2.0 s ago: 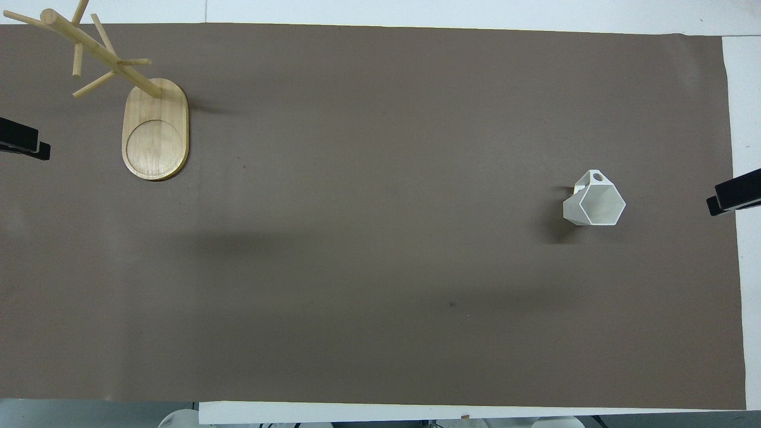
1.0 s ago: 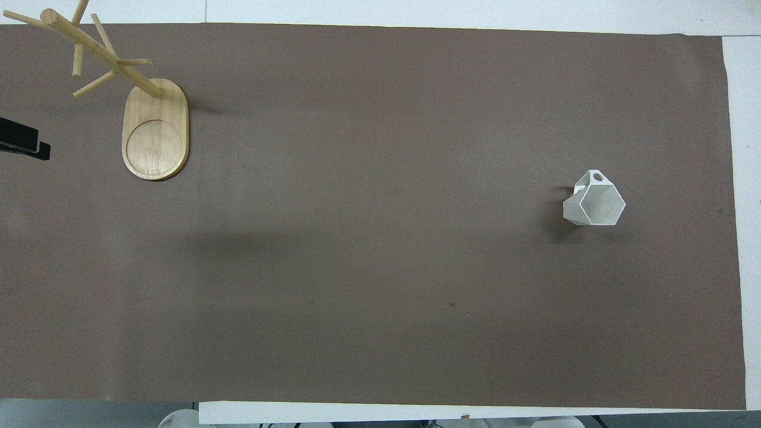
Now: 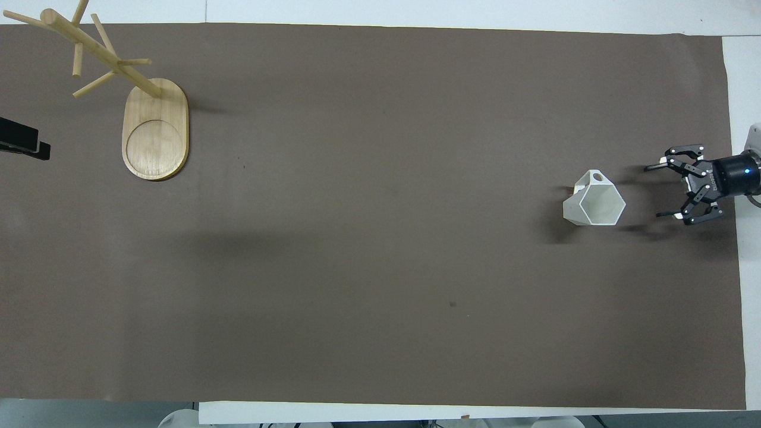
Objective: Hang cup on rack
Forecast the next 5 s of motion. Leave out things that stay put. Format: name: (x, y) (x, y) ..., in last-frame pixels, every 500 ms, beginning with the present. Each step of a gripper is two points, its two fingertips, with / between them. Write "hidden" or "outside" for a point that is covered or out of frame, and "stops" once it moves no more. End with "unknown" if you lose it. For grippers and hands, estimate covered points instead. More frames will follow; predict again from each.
white hexagonal cup: (594, 200) (594, 200) (594, 200) (593, 202) (578, 188) (513, 163) (409, 149) (306, 158) (300, 159) stops
robot's left gripper: (40, 152)/outside (40, 152)/outside (40, 152)/outside (40, 152)/outside (40, 152)/outside (40, 152)/outside (55, 161)/outside (236, 149)/(179, 172) (273, 148)/(223, 170) (287, 171)/(255, 183) (278, 173)/(276, 174)
robot's right gripper: (644, 171)/(656, 213) (609, 187)/(620, 228) (585, 188)/(599, 229) (574, 193)/(587, 234) (561, 192)/(573, 225) (477, 149)/(485, 187) (364, 137)/(363, 174) (295, 157)/(286, 192) stops

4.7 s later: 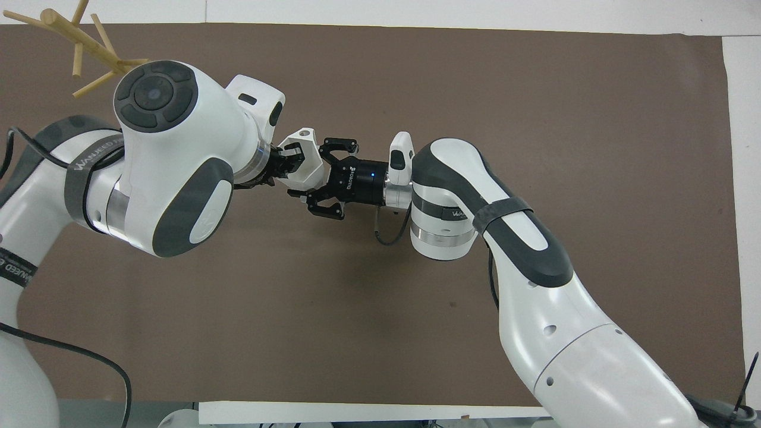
white hexagonal cup: (302, 160) (297, 157) (271, 113) (236, 83) (203, 71) (169, 70) (162, 77) (148, 82) stops
robot's left gripper: (282, 173)/(269, 179) (277, 171)/(275, 172) (259, 143)/(258, 143) (215, 91)/(214, 92) (196, 94)/(195, 96) (161, 89)/(160, 91) (155, 96)/(154, 98) (130, 94)/(126, 108) (103, 75)/(85, 120) (49, 98)/outside (37, 149)/outside
robot's right gripper: (297, 155)/(288, 190) (302, 149)/(291, 190) (398, 112)/(394, 158) (565, 143)/(572, 187) (667, 152)/(650, 198) (749, 179)/(689, 207) outside/(692, 205) outside/(697, 203) outside/(701, 203) outside/(718, 202) outside/(717, 201)

